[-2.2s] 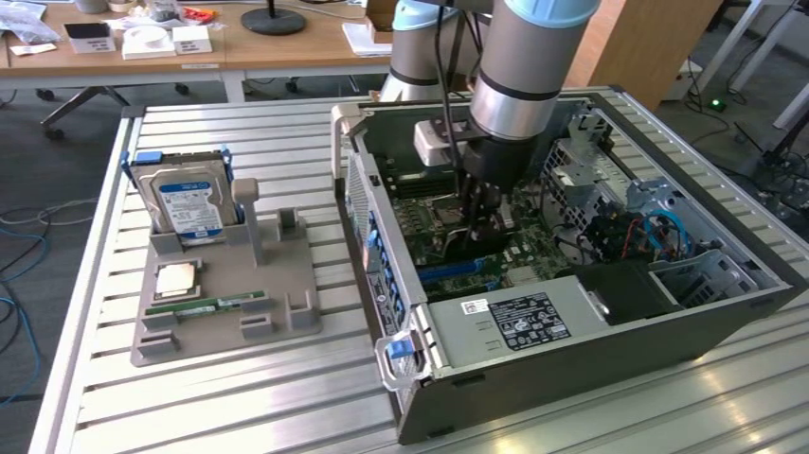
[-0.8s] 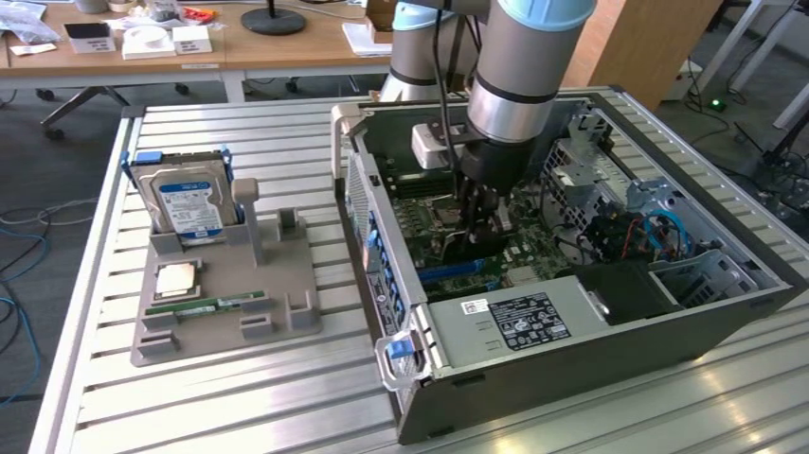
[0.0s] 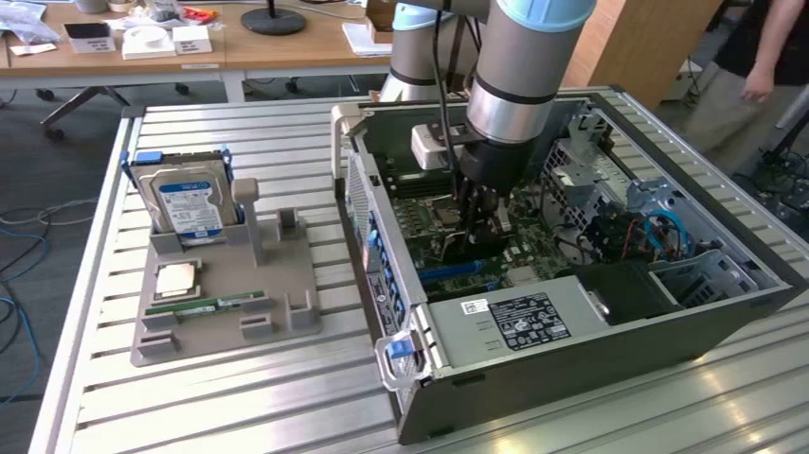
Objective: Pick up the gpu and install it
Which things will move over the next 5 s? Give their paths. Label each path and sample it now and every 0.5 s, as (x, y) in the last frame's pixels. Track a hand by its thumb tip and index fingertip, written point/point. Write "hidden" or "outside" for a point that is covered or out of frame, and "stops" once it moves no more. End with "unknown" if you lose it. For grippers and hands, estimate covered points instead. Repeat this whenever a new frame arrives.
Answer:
human hand: (766, 100)/(756, 103) (761, 121)/(751, 125) (805, 178)/(795, 179) outside outside outside outside outside outside outside outside

